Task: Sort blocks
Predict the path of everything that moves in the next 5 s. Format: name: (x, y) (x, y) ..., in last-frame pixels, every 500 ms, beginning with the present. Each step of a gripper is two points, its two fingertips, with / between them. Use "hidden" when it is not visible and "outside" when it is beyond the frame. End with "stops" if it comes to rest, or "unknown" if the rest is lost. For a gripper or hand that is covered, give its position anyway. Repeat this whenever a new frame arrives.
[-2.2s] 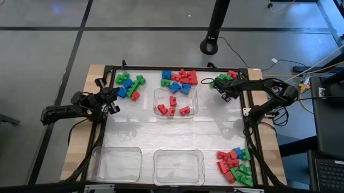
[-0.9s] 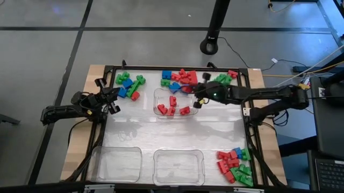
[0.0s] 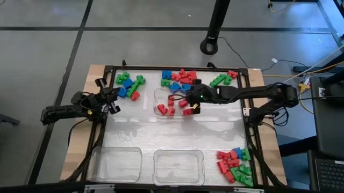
long green block: (218, 80) (218, 80) (218, 80) (218, 80) (217, 80) (217, 80) (216, 81) (216, 81) (216, 81) (210, 79) (209, 78)
small green block: (227, 80) (227, 80) hidden hidden hidden hidden hidden hidden hidden (215, 81) (215, 81)
robot's right gripper: (185, 99)/(186, 91) (217, 84)/(221, 75) (230, 85)/(235, 78) (230, 86)/(234, 79) (222, 86)/(226, 79) (218, 86)/(222, 78) (228, 77)/(234, 71) (230, 81)/(235, 74) (227, 83)/(231, 76) (219, 80)/(223, 73) (227, 77)/(232, 70)

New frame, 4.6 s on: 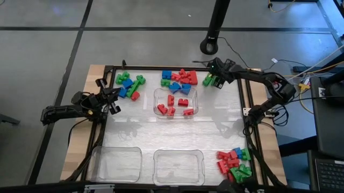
robot's right gripper: (221, 77)/(225, 70) (228, 77)/(233, 71) (226, 76)/(231, 70) (226, 80)/(230, 73) (222, 85)/(224, 78) (230, 81)/(232, 73) (230, 82)/(231, 75) (228, 87)/(227, 80) (226, 88)/(226, 82) (233, 83)/(233, 76) (234, 82)/(232, 76)

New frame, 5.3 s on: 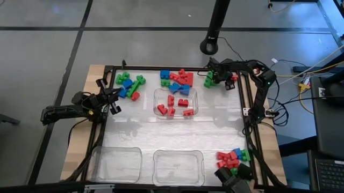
red block: (233, 78) (233, 78) hidden (192, 87) (184, 94) (179, 103) (178, 112) stops
robot's right gripper: (231, 83)/(230, 76) (232, 82)/(231, 78) (227, 78)/(226, 73) (203, 83)/(203, 77) (181, 100)/(180, 94) (180, 104)/(178, 94) (197, 130)/(195, 117) (216, 153)/(216, 141) (222, 157)/(223, 145) stops

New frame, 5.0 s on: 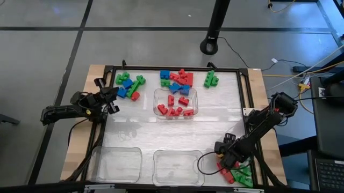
red block: hidden hidden hidden hidden hidden (185, 100) (177, 99) stops
robot's right gripper: (221, 157)/(223, 146) (220, 157)/(220, 145) (220, 153)/(219, 149) (216, 147)/(216, 142) (195, 121)/(195, 116) (183, 96)/(184, 91) (183, 102)/(183, 93) (202, 131)/(202, 121) (214, 153)/(215, 143) (219, 172)/(221, 162) (220, 174)/(224, 165)

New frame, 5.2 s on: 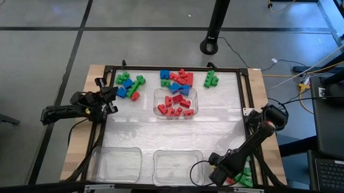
red block: hidden hidden hidden (214, 153) hidden hidden hidden (212, 139) (196, 123) hidden (186, 101)
robot's right gripper: (221, 174)/(226, 166) (218, 165)/(220, 157) (213, 155)/(212, 147) (213, 157)/(213, 146) (214, 157)/(215, 146) (213, 158)/(214, 149) (214, 156)/(214, 150) (216, 146)/(217, 140) (197, 126)/(197, 120) (180, 98)/(180, 92) (184, 105)/(184, 92)

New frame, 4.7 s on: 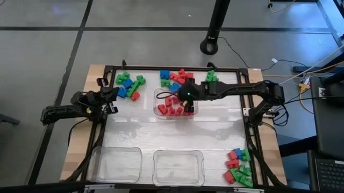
blue block: (238, 153) (238, 153) (238, 153) (238, 153) (238, 153) (238, 153) (238, 151) (238, 146) (238, 143) stops
robot's right gripper: (181, 99)/(181, 92) (189, 112)/(189, 99) (212, 143)/(213, 130) (222, 165)/(222, 152) (228, 167)/(227, 154) (232, 169)/(231, 158) (232, 169)/(230, 158) (230, 164)/(228, 153) (228, 161)/(226, 151) (234, 163)/(233, 152) (235, 160)/(233, 150)

